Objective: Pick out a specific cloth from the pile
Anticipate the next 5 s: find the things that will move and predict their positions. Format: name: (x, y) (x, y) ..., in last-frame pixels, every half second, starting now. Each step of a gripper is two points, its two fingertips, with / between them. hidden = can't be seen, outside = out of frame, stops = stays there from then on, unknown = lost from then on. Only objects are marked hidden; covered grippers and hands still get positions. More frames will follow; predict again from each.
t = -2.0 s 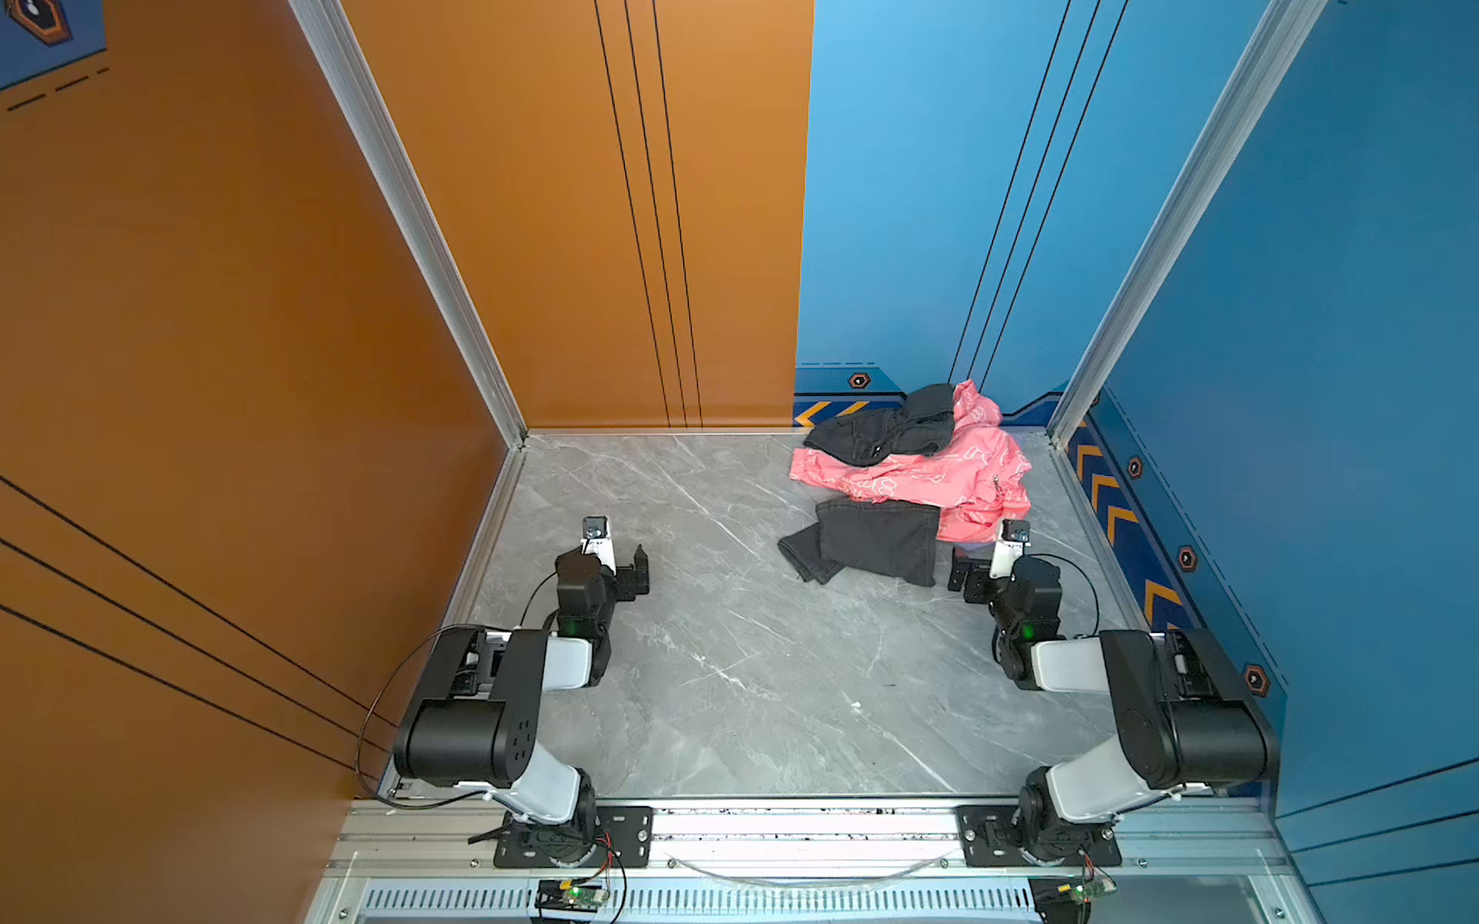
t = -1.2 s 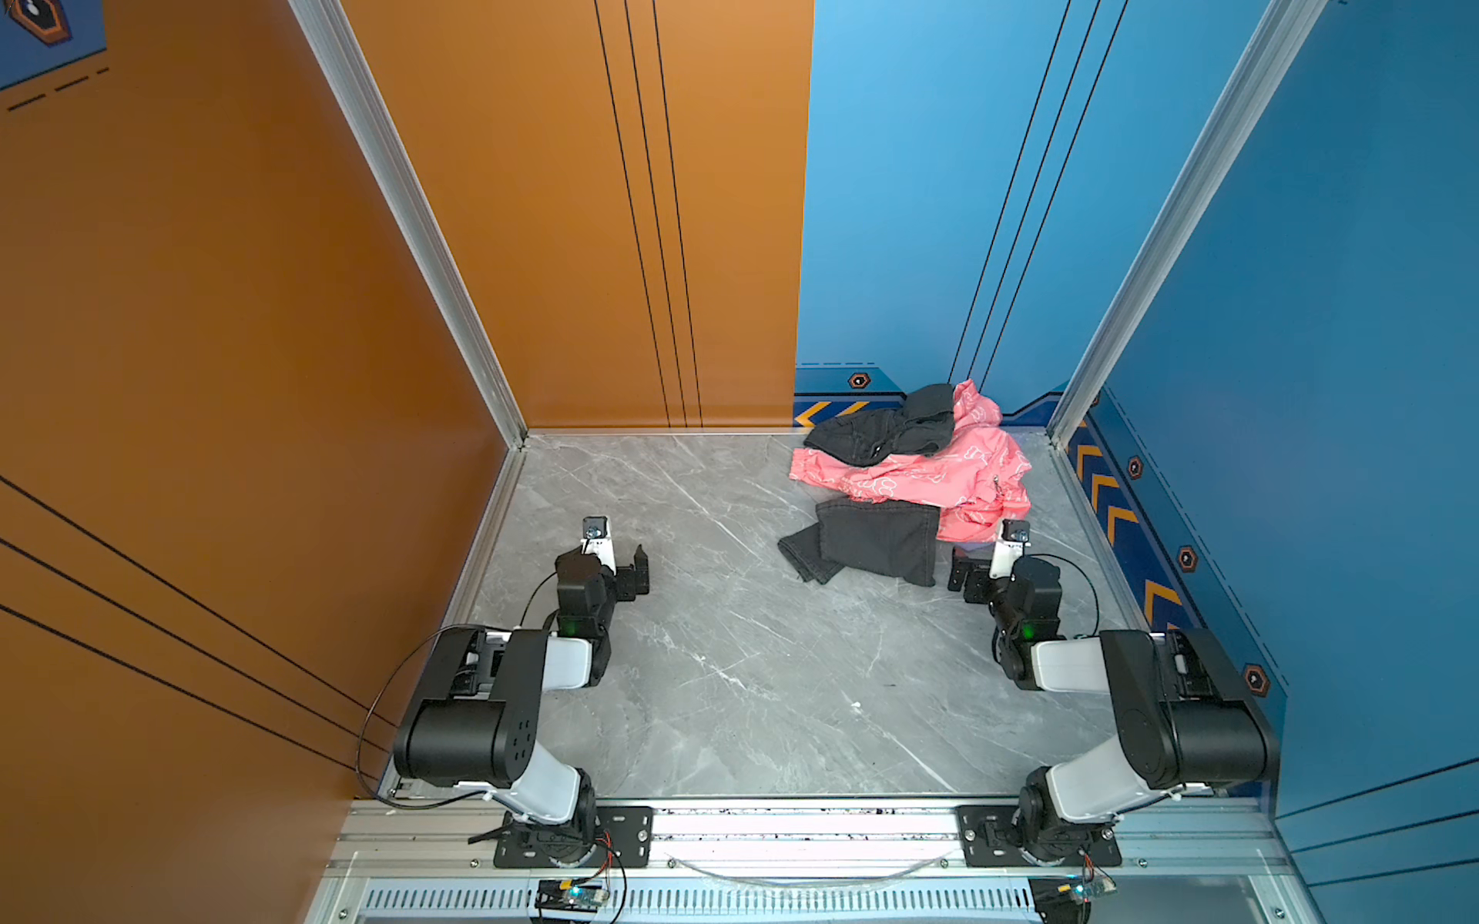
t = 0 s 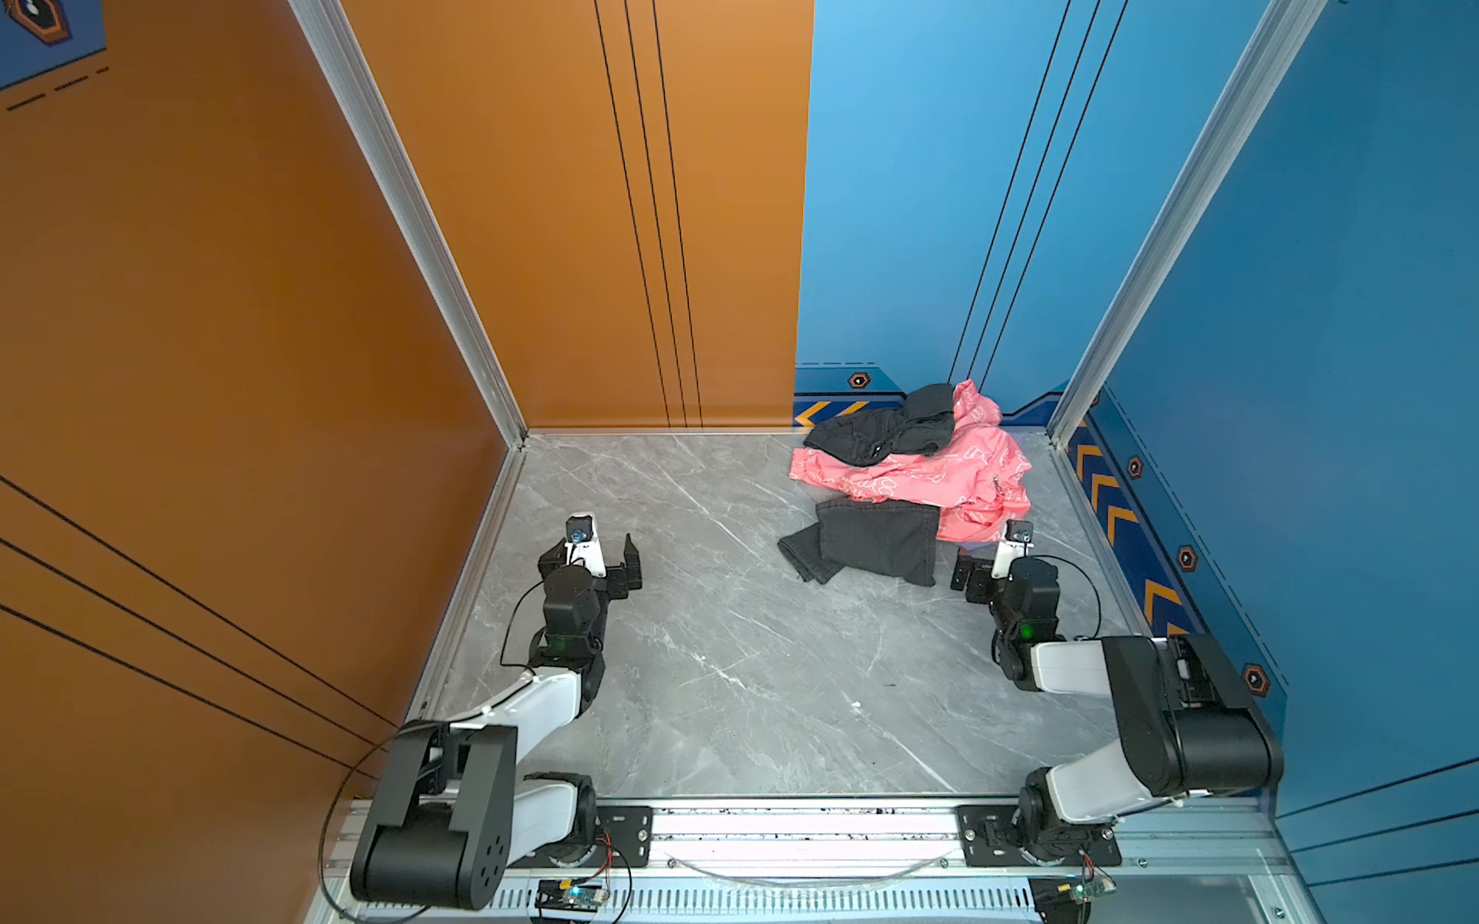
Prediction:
purple cloth: hidden (977, 529) (977, 529) (977, 529) (977, 529) (977, 529) (977, 529) (979, 524) (989, 501) (1001, 474) (1033, 450)
dark grey folded cloth: (867, 541) (867, 541) (867, 541) (867, 541) (867, 541) (867, 541) (867, 541) (867, 541) (871, 541) (896, 541) (910, 542)
robot's left gripper: (570, 539)/(628, 535) (515, 523)/(581, 503) (561, 541)/(618, 522) (616, 545)/(669, 532) (626, 549)/(677, 536) (628, 543)/(678, 531) stops
robot's right gripper: (962, 551)/(1018, 557) (1020, 490)/(1087, 504) (1030, 525)/(1068, 552) (1022, 547)/(1035, 566) (1027, 540)/(1032, 558) (1023, 525)/(1026, 540) (1016, 528)/(1018, 540) (1009, 526)/(1009, 527) (1028, 481)/(1028, 481) (1048, 423)/(1048, 423) (1074, 350)/(1074, 351)

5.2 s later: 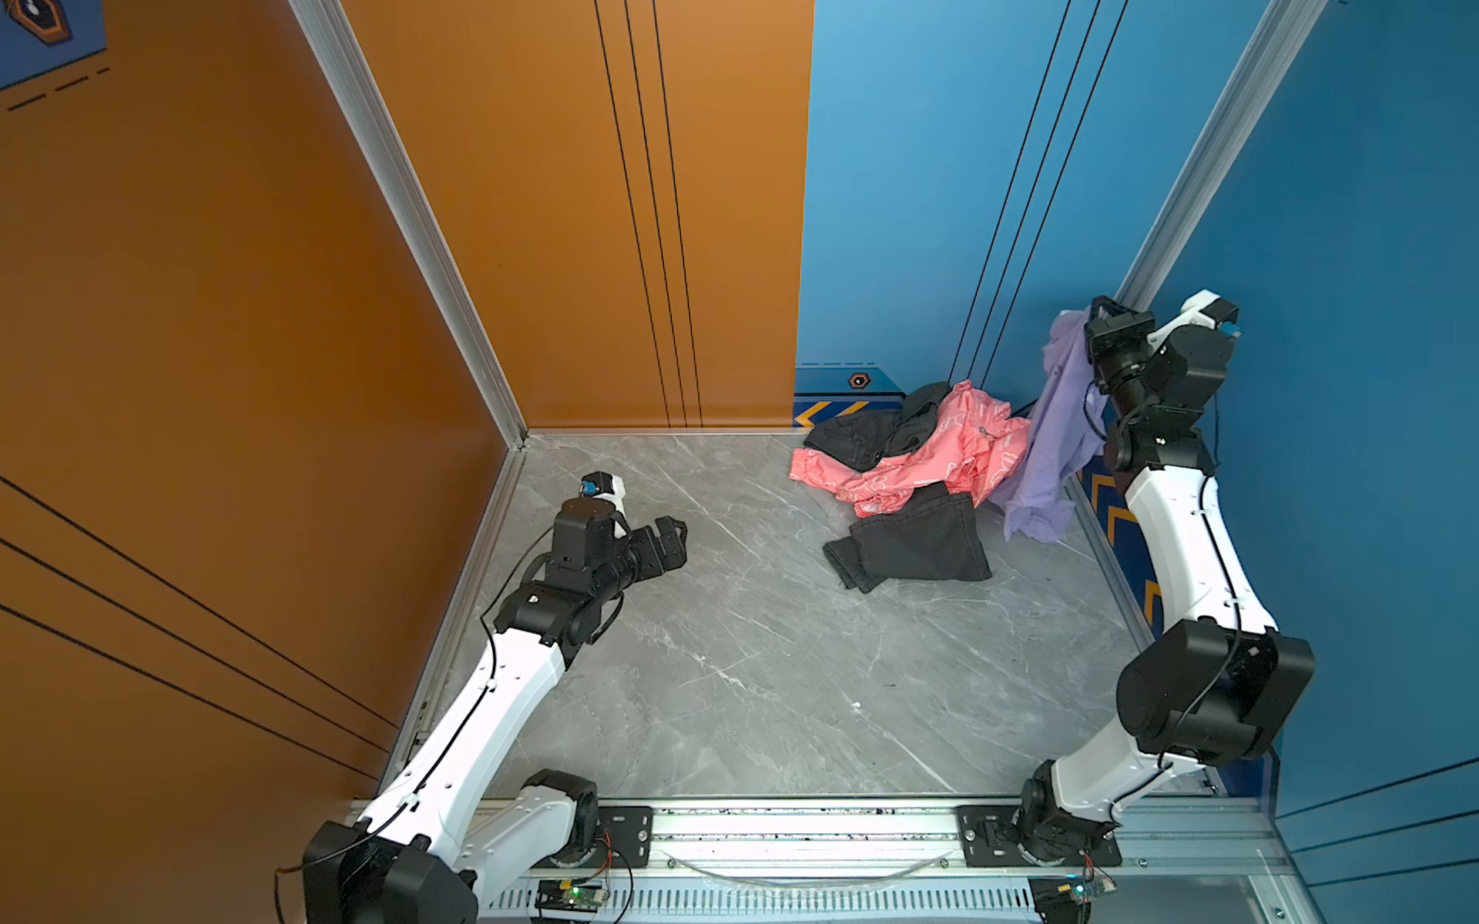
purple cloth: (1049, 441) (978, 474) (938, 506) (938, 515) (938, 515) (940, 512) (947, 491) (935, 441) (865, 474) (838, 513) (841, 527)
robot's left gripper: (634, 539)/(685, 525) (635, 540)/(686, 526) (639, 542)/(690, 528) (650, 538)/(700, 525) (656, 532)/(705, 520) (651, 530)/(700, 517) (650, 527)/(700, 513) (647, 514)/(697, 503) (649, 499)/(699, 488) (681, 473)/(732, 477) (751, 468)/(791, 489)
robot's right gripper: (1097, 300)/(1097, 301) (947, 300)/(948, 300) (866, 422)/(897, 422) (1008, 436)/(1042, 456) (978, 448)/(1007, 470) (965, 453)/(966, 454) (991, 377)/(992, 378) (980, 284)/(981, 284) (816, 280)/(817, 280) (776, 461)/(777, 461) (778, 452)/(779, 452)

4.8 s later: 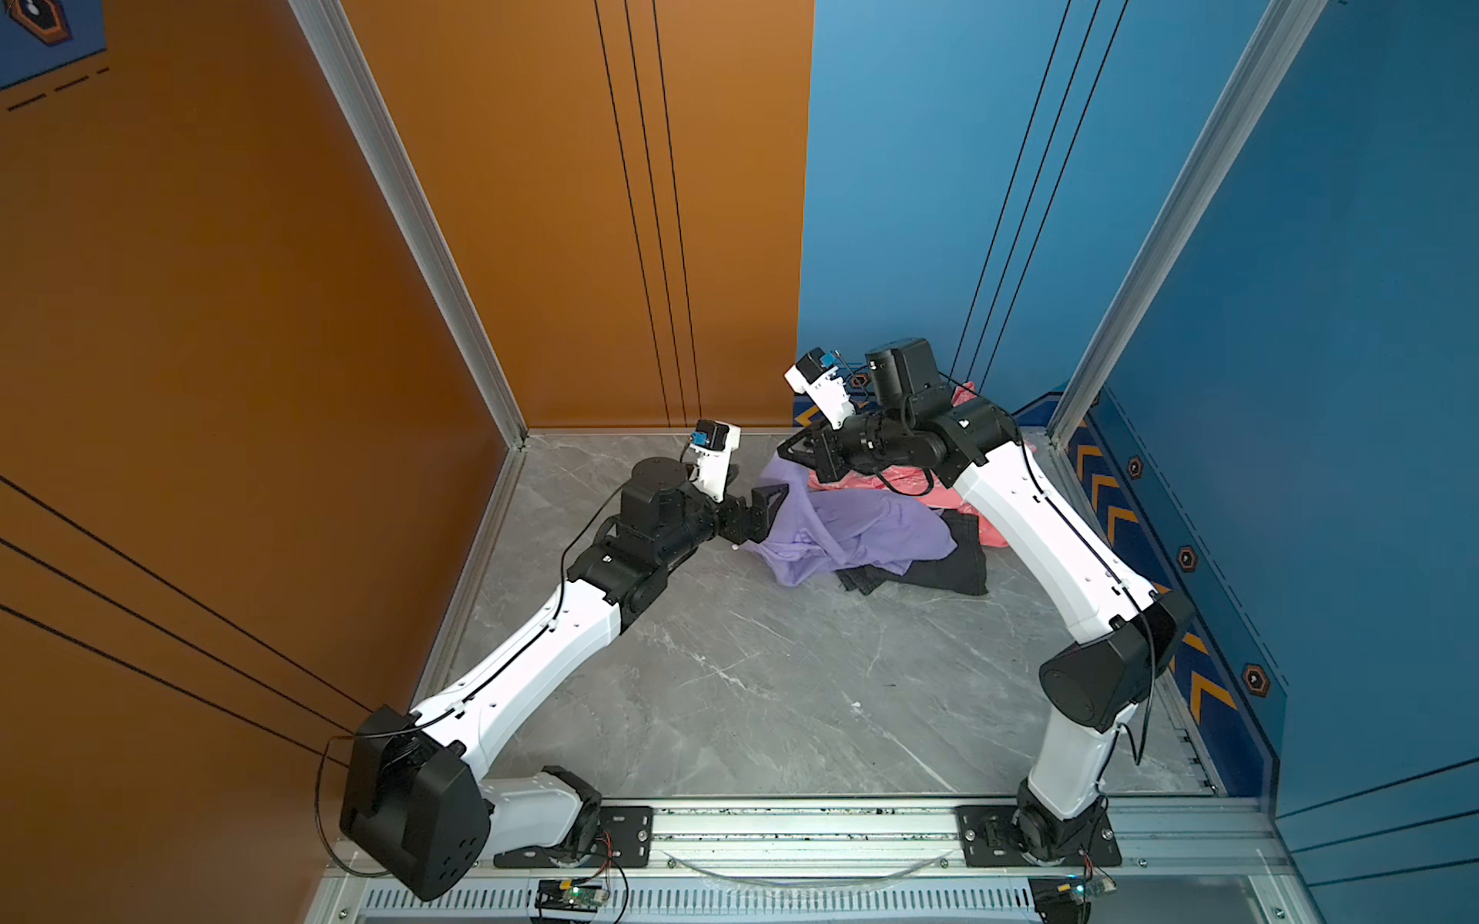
purple cloth: (841, 527) (841, 529) (824, 518) (708, 470) (664, 412) (681, 449) (678, 499) (666, 527) stops
robot's left gripper: (739, 468)/(784, 488) (775, 465)/(794, 476) (749, 448)/(750, 449) (656, 341)/(657, 341) (650, 243)/(651, 243) (649, 429)/(651, 429) (631, 506)/(632, 505) (560, 530)/(612, 508) (604, 471)/(652, 456) (633, 539)/(672, 517) (634, 573)/(670, 547)
robot's right gripper: (780, 452)/(781, 452) (769, 456)/(770, 456) (772, 453)/(791, 440) (803, 431)/(836, 415) (813, 411)/(849, 396) (812, 425)/(848, 413) (805, 437)/(840, 425) (800, 440)/(836, 428) (796, 436)/(835, 422) (813, 438)/(855, 425) (834, 430)/(878, 425)

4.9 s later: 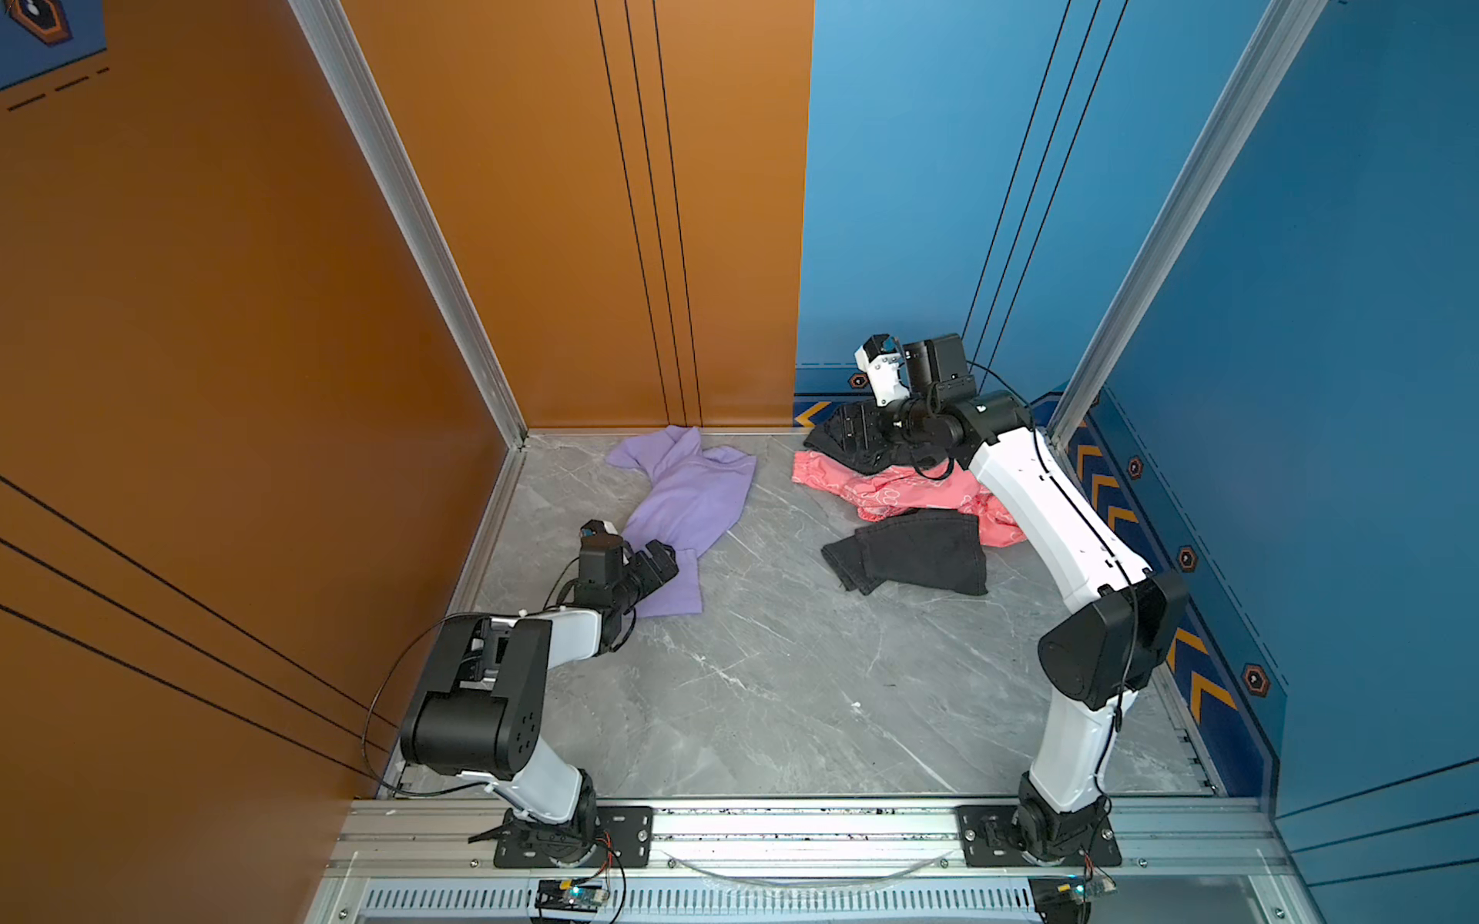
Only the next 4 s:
robot's left gripper: (636, 572)/(672, 546) (615, 530)/(660, 513) (582, 526)/(636, 514) (576, 527)/(629, 517) (567, 536)/(622, 524) (551, 551)/(606, 536) (552, 566)/(606, 551) (577, 558)/(630, 554) (577, 555)/(630, 551)
robot's right gripper: (826, 427)/(869, 419) (887, 432)/(931, 437) (955, 513)/(1011, 524) (976, 555)/(1032, 570) (965, 549)/(1021, 557) stops

